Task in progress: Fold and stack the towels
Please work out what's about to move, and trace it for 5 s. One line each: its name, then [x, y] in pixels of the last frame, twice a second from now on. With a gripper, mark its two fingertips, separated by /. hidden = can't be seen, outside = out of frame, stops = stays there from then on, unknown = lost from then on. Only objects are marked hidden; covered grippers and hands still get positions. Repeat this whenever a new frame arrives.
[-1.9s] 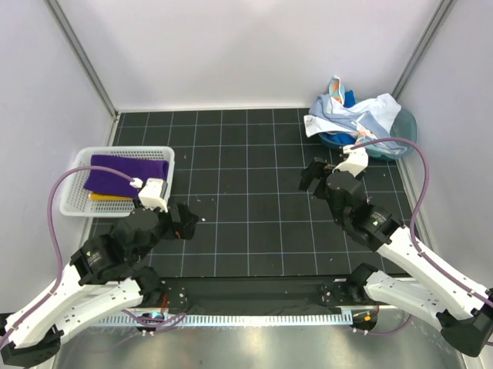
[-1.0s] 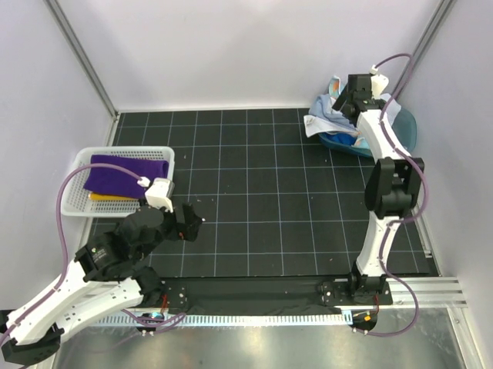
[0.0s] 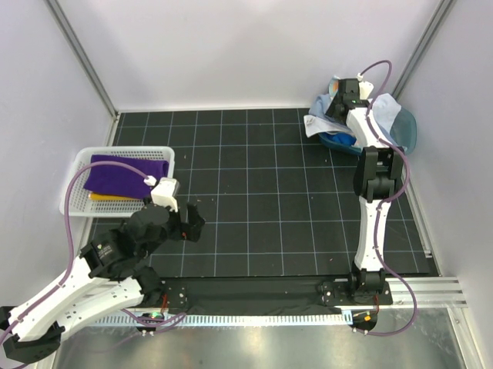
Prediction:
light blue bear towel: [350, 119] [350, 119] [349, 119] [349, 118] [349, 118] [349, 118] [348, 118] [350, 108] [339, 101] [256, 141] [247, 203]
robot's left gripper: [177, 214]/[205, 220] [177, 214]/[205, 220] [177, 214]/[205, 220] [177, 214]/[205, 220] [177, 214]/[205, 220] [178, 214]/[206, 220] [178, 214]/[206, 220] [178, 214]/[206, 220] [177, 214]/[205, 219] [165, 211]/[194, 213] [189, 211]/[217, 211]
robot's right gripper: [333, 116]/[351, 125] [350, 119]/[352, 120] [351, 114]/[351, 114] [361, 90]/[361, 90] [353, 95]/[364, 101] [344, 118]/[355, 122] [351, 119]/[351, 119] [367, 75]/[367, 75] [340, 59]/[340, 59] [263, 137]/[263, 137] [261, 255]/[262, 255]

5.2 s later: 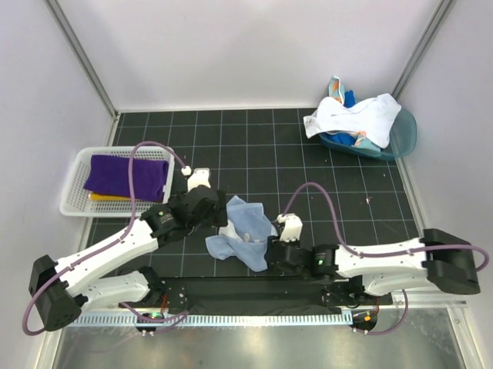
light blue bear towel: [243, 234] [243, 234] [245, 234] [251, 232] [259, 228] [261, 220] [264, 212] [258, 209] [254, 211] [250, 212] [246, 208]
robot's left gripper: [201, 214]/[226, 213] [216, 231]/[231, 230] [220, 238]/[228, 238] [224, 243]/[224, 243] [224, 243]/[224, 243] [233, 243]/[233, 243] [229, 232]/[229, 232] [195, 235]/[195, 235] [190, 242]/[191, 241] [199, 215]/[208, 211] [224, 182]/[234, 179]
robot's right gripper: [265, 256]/[278, 254] [272, 214]/[287, 215] [254, 211]/[265, 210] [274, 205]/[274, 205] [296, 188]/[297, 188] [311, 173]/[312, 173] [287, 153]/[296, 153] [274, 170]/[295, 171] [293, 183]/[310, 187] [293, 181]/[301, 183] [277, 170]/[291, 172]

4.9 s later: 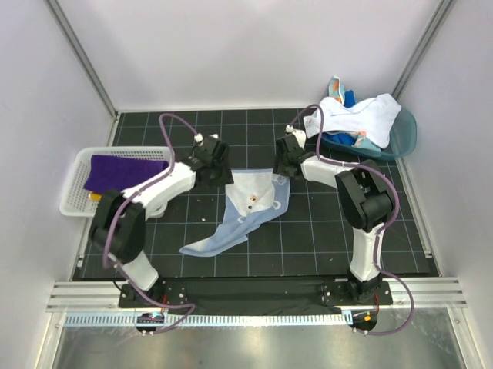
light blue bear towel: [246, 208] [246, 208] [246, 208] [246, 208] [246, 208] [245, 207] [244, 205] [246, 191] [263, 179] [266, 189] [252, 190]
robot's left gripper: [222, 184]/[232, 182] [222, 180]/[232, 178] [223, 177]/[233, 176] [228, 173]/[228, 173] [222, 173]/[237, 171] [222, 173]/[232, 172] [227, 174]/[227, 174] [223, 156]/[223, 156] [218, 156]/[218, 156] [214, 156]/[214, 156] [215, 133]/[215, 133]
robot's right gripper: [278, 170]/[290, 172] [283, 174]/[297, 176] [284, 174]/[295, 176] [286, 172]/[286, 172] [283, 171]/[283, 171] [280, 170]/[280, 170] [280, 170]/[280, 170] [288, 140]/[288, 140] [302, 136]/[303, 136] [314, 141]/[314, 141] [283, 134]/[283, 134]

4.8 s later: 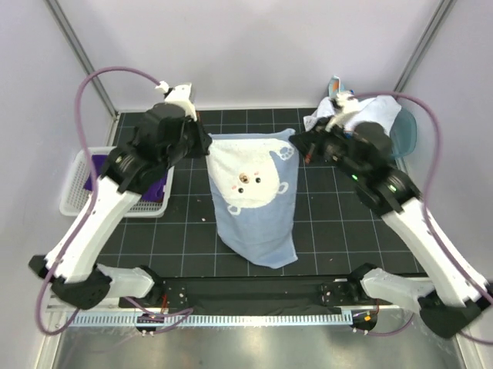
light blue bear towel: [253, 195] [249, 178] [252, 166] [242, 187] [244, 194] [243, 183] [243, 185] [243, 195] [243, 202] [243, 205] [243, 207]
robot's left gripper: [211, 138]/[211, 138] [221, 128]/[221, 128] [205, 138]/[205, 138] [196, 147]/[196, 147] [208, 134]/[208, 134] [212, 130]/[212, 130] [213, 135]/[213, 135] [214, 161]/[214, 161] [212, 180]/[212, 180] [212, 191]/[212, 191] [213, 201]/[213, 201]
robot's right gripper: [291, 136]/[292, 136] [279, 130]/[279, 130] [288, 125]/[289, 125] [291, 147]/[291, 147] [278, 133]/[278, 133] [267, 124]/[267, 124] [268, 131]/[268, 131] [270, 154]/[270, 154] [267, 180]/[267, 180] [271, 188]/[271, 188] [273, 199]/[273, 199]

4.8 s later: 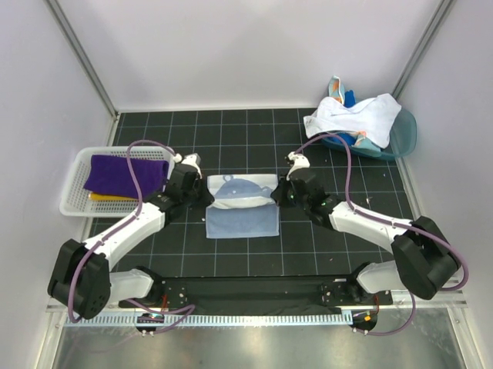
light blue bear towel: [243, 206] [243, 208] [243, 210] [243, 211] [243, 213] [243, 214] [243, 214] [244, 213] [247, 215] stops
robot's left gripper: [213, 198]/[213, 198] [213, 206]/[213, 206] [211, 206]/[211, 206] [211, 209]/[211, 209] [212, 220]/[212, 220] [206, 218]/[212, 217] [212, 216]/[215, 216] [217, 230]/[219, 230] [220, 232]/[225, 232] [213, 192]/[217, 191] [212, 188]/[217, 188]
robot's right gripper: [272, 195]/[272, 195] [273, 202]/[274, 202] [273, 204]/[273, 204] [273, 205]/[273, 205] [273, 224]/[273, 223] [269, 220]/[278, 219] [266, 215]/[275, 214] [269, 218]/[277, 218] [285, 217]/[293, 218] [273, 190]/[281, 191] [274, 186]/[281, 186]

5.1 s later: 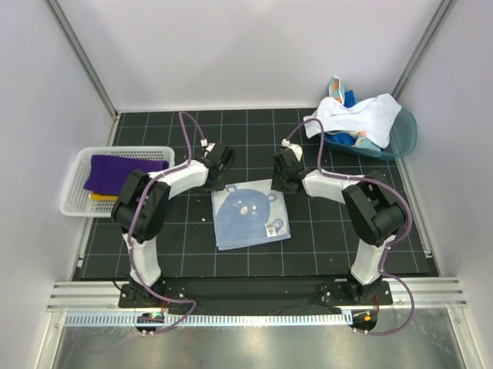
light blue bear towel: [250, 214] [252, 213] [254, 212] [254, 212] [254, 210] [254, 209] [254, 209] [254, 205] [253, 204] [254, 209] [255, 214]
robot's left gripper: [211, 189]/[216, 189] [212, 183]/[220, 183] [216, 183]/[225, 183] [215, 186]/[223, 186] [216, 184]/[224, 184] [215, 183]/[223, 182] [219, 181]/[220, 181] [220, 180]/[220, 180] [218, 174]/[218, 174] [217, 187]/[217, 187] [217, 198]/[217, 198]
robot's right gripper: [274, 186]/[281, 187] [279, 187]/[288, 188] [282, 182]/[295, 183] [280, 183]/[290, 183] [280, 181]/[287, 181] [278, 179]/[285, 179] [279, 179]/[282, 179] [280, 178]/[281, 178] [283, 172]/[284, 172] [287, 186]/[288, 186] [288, 195]/[289, 195]

